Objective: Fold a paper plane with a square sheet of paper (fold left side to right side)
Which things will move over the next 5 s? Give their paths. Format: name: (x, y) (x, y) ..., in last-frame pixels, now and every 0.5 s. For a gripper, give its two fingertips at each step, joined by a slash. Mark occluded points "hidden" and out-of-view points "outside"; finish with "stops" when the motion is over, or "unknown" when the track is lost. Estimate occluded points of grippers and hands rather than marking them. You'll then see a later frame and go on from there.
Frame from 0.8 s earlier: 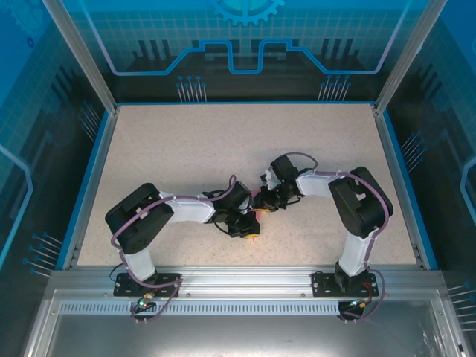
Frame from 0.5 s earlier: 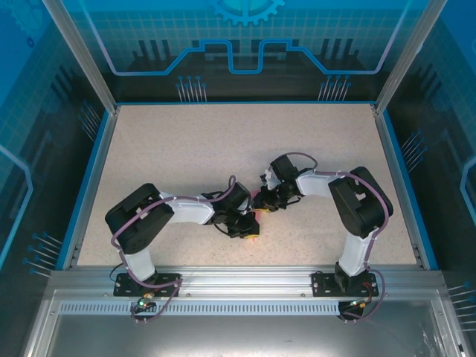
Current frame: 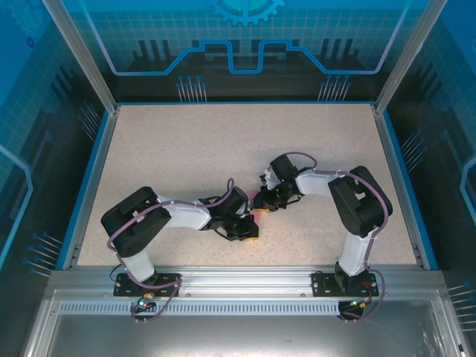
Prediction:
pink paper plane: (255, 210) (255, 210) (255, 210) (255, 210) (256, 208) (257, 207) (258, 208) (258, 210) (259, 211) (269, 211) (279, 210)
robot's left gripper: (256, 238)/(257, 238) (251, 243)/(252, 243) (260, 230)/(261, 229) (258, 233)/(259, 232) (250, 243)/(253, 243) (229, 218)/(242, 214) (209, 208)/(227, 202) (204, 207)/(222, 201) (195, 205)/(215, 198) stops
robot's right gripper: (255, 209)/(258, 210) (255, 209)/(258, 210) (255, 209)/(258, 210) (255, 209)/(258, 210) (255, 206)/(258, 208) (262, 186)/(276, 187) (255, 210)/(269, 210) (259, 204)/(259, 204) (266, 216)/(266, 216) (280, 215)/(286, 215) (290, 209)/(303, 209)

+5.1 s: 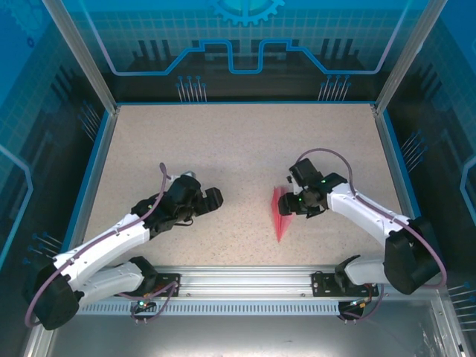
pink paper plane: (281, 210) (280, 209) (279, 209) (278, 202) (275, 187) (272, 175) stops
robot's left gripper: (195, 205)/(217, 197) (196, 203)/(219, 195) (196, 203)/(219, 195) (195, 200)/(219, 193) (194, 200)/(218, 196) (193, 201)/(218, 197) (191, 198)/(214, 192) (169, 182)/(193, 173) (144, 178)/(172, 173) (145, 182)/(172, 179) (149, 174)/(175, 171)
robot's right gripper: (283, 210)/(299, 209) (275, 218)/(290, 218) (276, 220)/(284, 220) (276, 200)/(278, 200) (274, 183)/(276, 183) (272, 183)/(276, 183) (270, 180)/(279, 180) (283, 175)/(304, 171) (320, 184)/(347, 187) (315, 169)/(340, 168) (309, 169)/(333, 166)

